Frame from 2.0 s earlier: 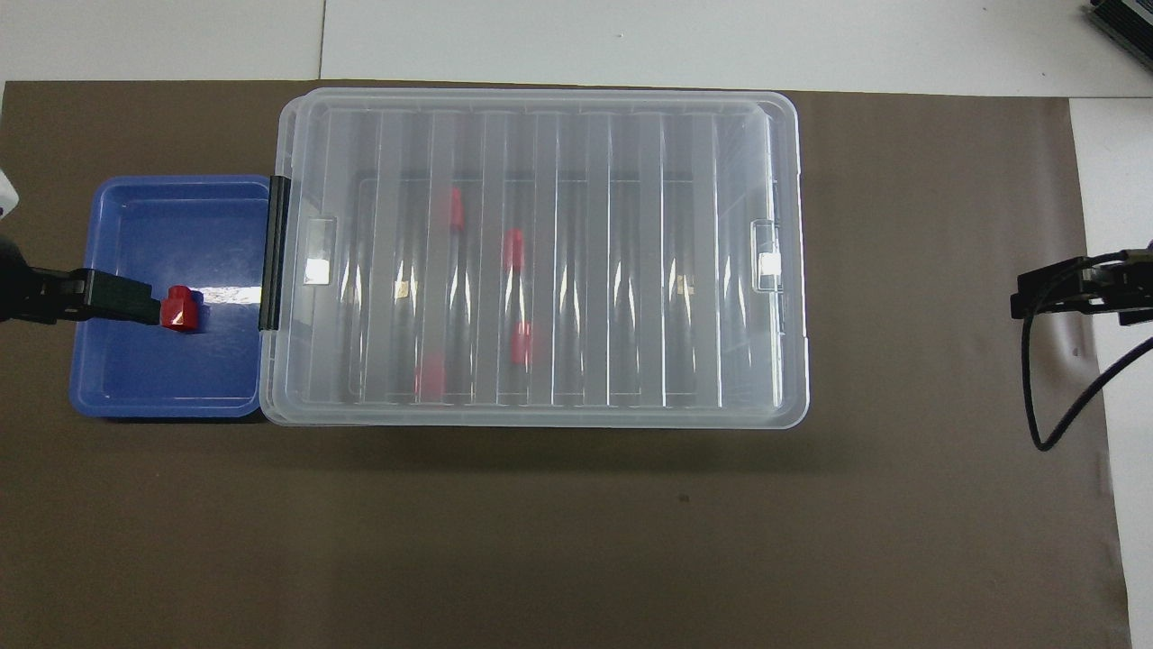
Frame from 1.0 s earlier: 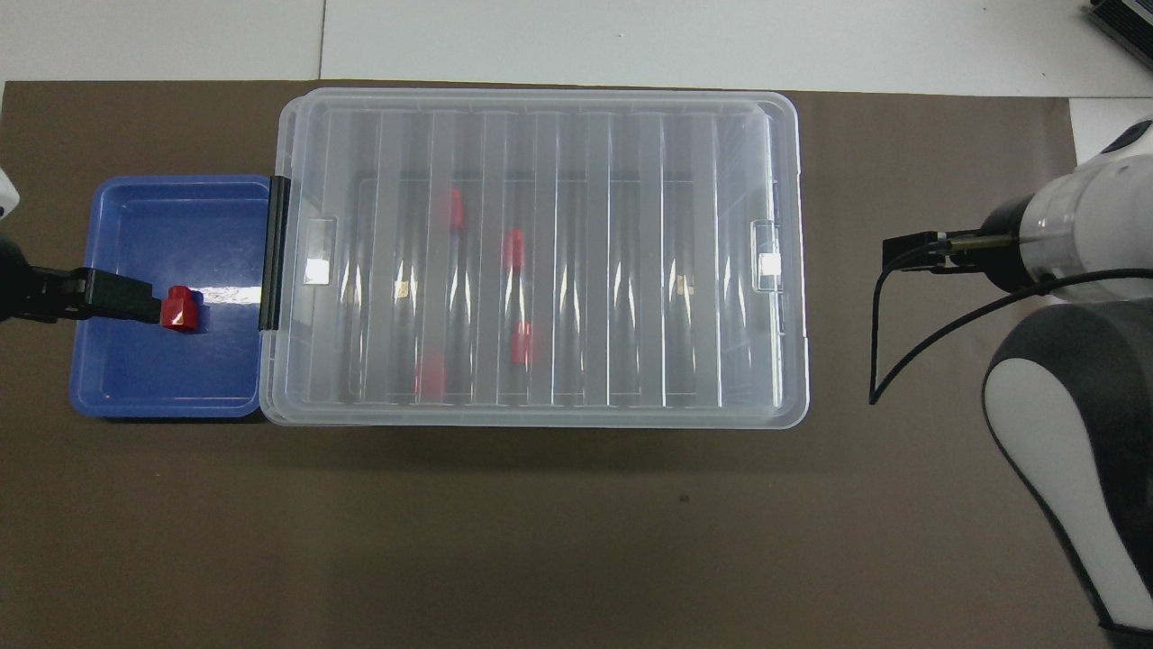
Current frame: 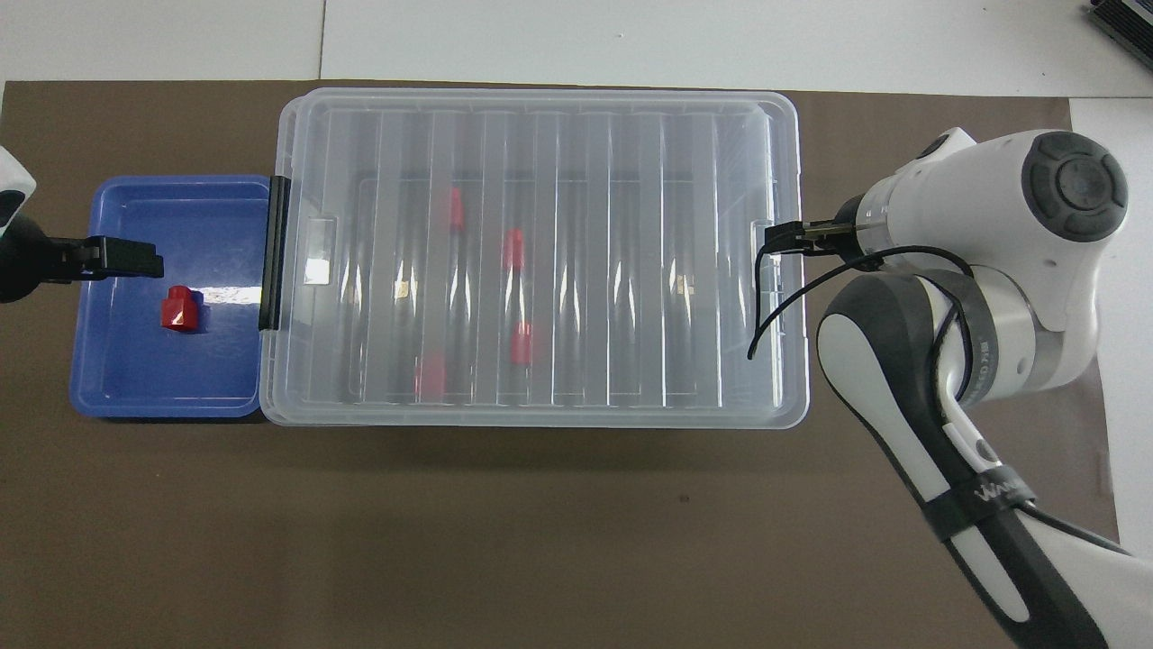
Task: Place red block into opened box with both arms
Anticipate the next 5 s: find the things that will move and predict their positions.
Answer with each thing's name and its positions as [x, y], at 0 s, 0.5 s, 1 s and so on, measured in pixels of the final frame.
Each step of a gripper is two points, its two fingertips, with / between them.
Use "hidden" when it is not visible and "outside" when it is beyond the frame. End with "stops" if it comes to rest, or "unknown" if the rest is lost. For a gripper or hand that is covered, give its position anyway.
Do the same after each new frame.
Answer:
clear plastic box lid: [542, 258] [559, 256] [585, 256] [617, 258] [631, 258] [632, 258] [632, 258] [640, 258] [664, 258] [693, 259] [709, 260]
red block: [178, 308] [178, 308] [178, 308] [178, 308] [178, 308] [180, 310] [167, 301] [150, 272] [194, 265] [206, 265] [236, 263]
robot's left gripper: [151, 264]/[63, 271] [160, 255]/[77, 262] [157, 262]/[83, 271] [192, 276]/[126, 284] [208, 293]/[145, 301] [195, 300]/[169, 302] [181, 289]/[156, 290] [155, 256]/[126, 260] [226, 250]/[196, 258] [224, 249]/[195, 258] [245, 250]/[215, 260]
robot's right gripper: [849, 245]/[777, 245] [870, 242]/[798, 240] [902, 239]/[829, 235] [936, 243]/[862, 237] [976, 249]/[900, 241] [972, 244]/[896, 236] [947, 239]/[872, 234] [953, 242]/[878, 238] [983, 242]/[905, 239] [1011, 244]/[931, 243] [1029, 247]/[947, 246]

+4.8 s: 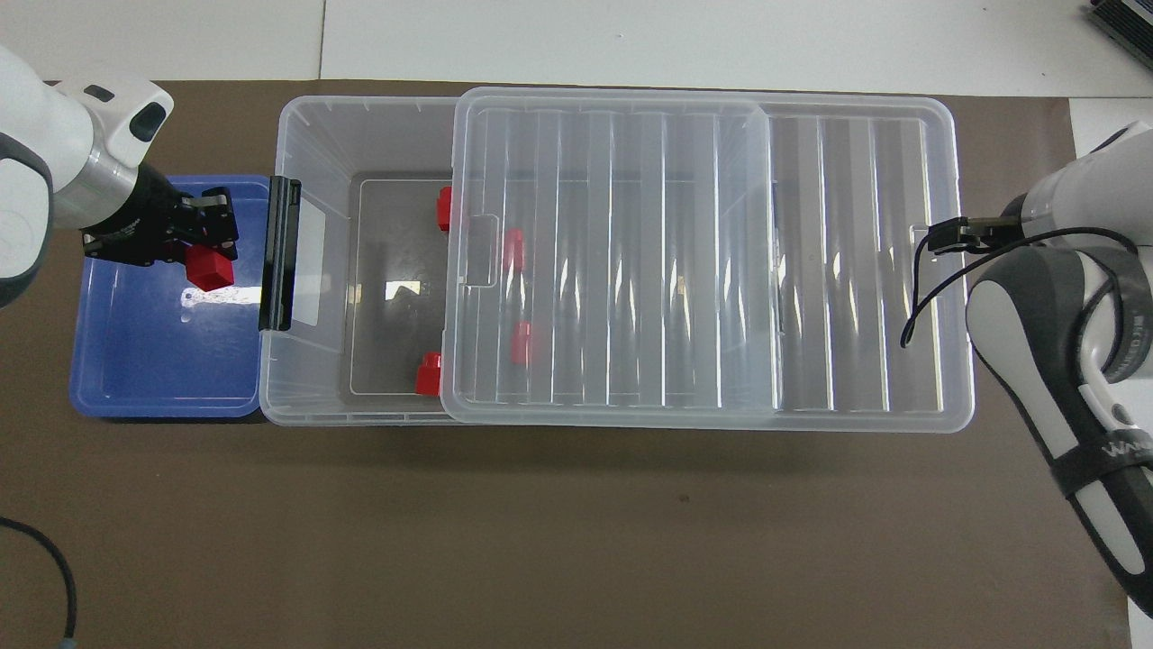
red block: [209, 265] [279, 260] [349, 260] [379, 278] [394, 287] stops
robot's left gripper: [227, 250]/[197, 259] [293, 247]/[264, 258] [364, 234]/[338, 247] [391, 262]/[367, 271] [406, 268]/[384, 276] [409, 273]/[382, 282] [422, 266]/[363, 289] [413, 268]/[351, 292] [397, 279]/[330, 309] [308, 282]/[217, 307] [156, 282]/[55, 292]
robot's right gripper: [1023, 247]/[942, 245] [1035, 246]/[952, 245] [1071, 262]/[982, 255] [1145, 320]/[1045, 307] [1135, 322]/[1037, 310] [1132, 323]/[1034, 311] [1132, 323]/[1033, 311] [1132, 323]/[1033, 311] [1132, 323]/[1033, 311] [1130, 322]/[1034, 312] [1090, 321]/[1050, 318]

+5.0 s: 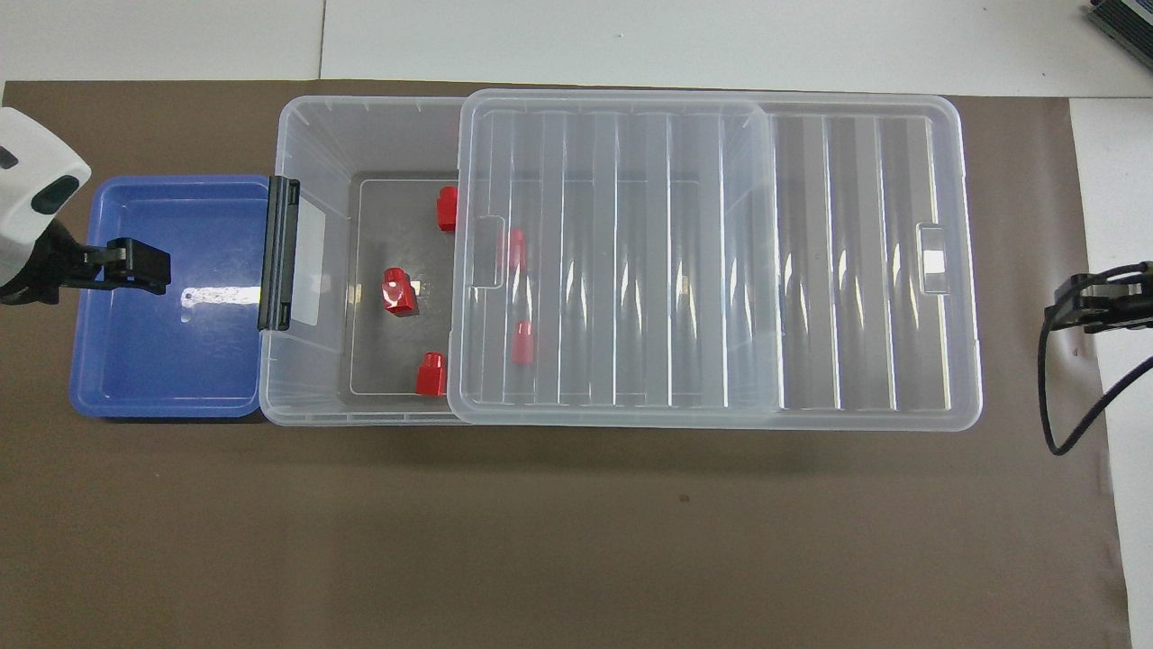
clear plastic box lid: [713, 260] [713, 260] [713, 260] [711, 260] [683, 260] [626, 259] [575, 258] [552, 258] [547, 258] [539, 258] [537, 258]
robot's left gripper: [153, 282]/[51, 292] [139, 291]/[36, 300] [139, 293]/[35, 301] [144, 299]/[42, 307] [153, 300]/[54, 310] [170, 299]/[77, 311] [172, 299]/[79, 311] [154, 286]/[59, 299] [108, 298]/outside [101, 300]/outside [110, 297]/[4, 310]
robot's right gripper: [1089, 321]/[1051, 318] [1061, 286]/[1060, 286] [1011, 242]/[1010, 242] [976, 232]/[975, 232] [931, 228]/[931, 228] [884, 231]/[883, 231] [832, 239]/[831, 239] [808, 244]/[807, 244] [806, 248]/[805, 248] [799, 251]/[799, 251] [858, 250]/[831, 257]

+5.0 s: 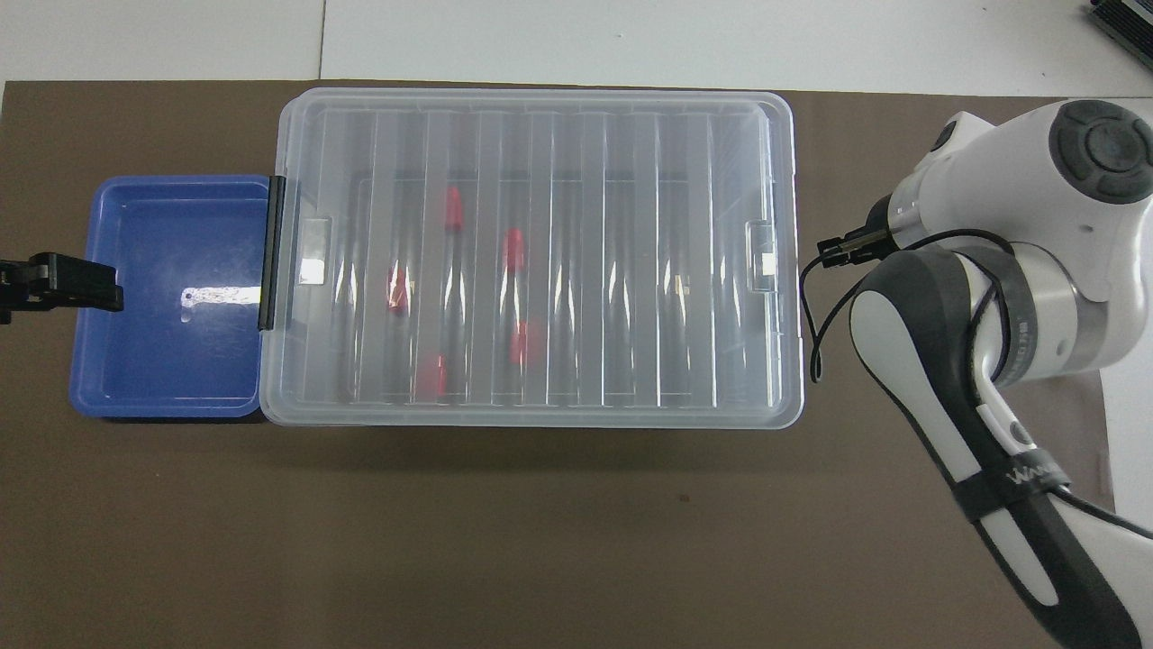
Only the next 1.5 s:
robot's right gripper: [862, 250]/[833, 257] [1023, 275]/[934, 272] [1125, 324]/[1027, 312] [1113, 320]/[1015, 315]

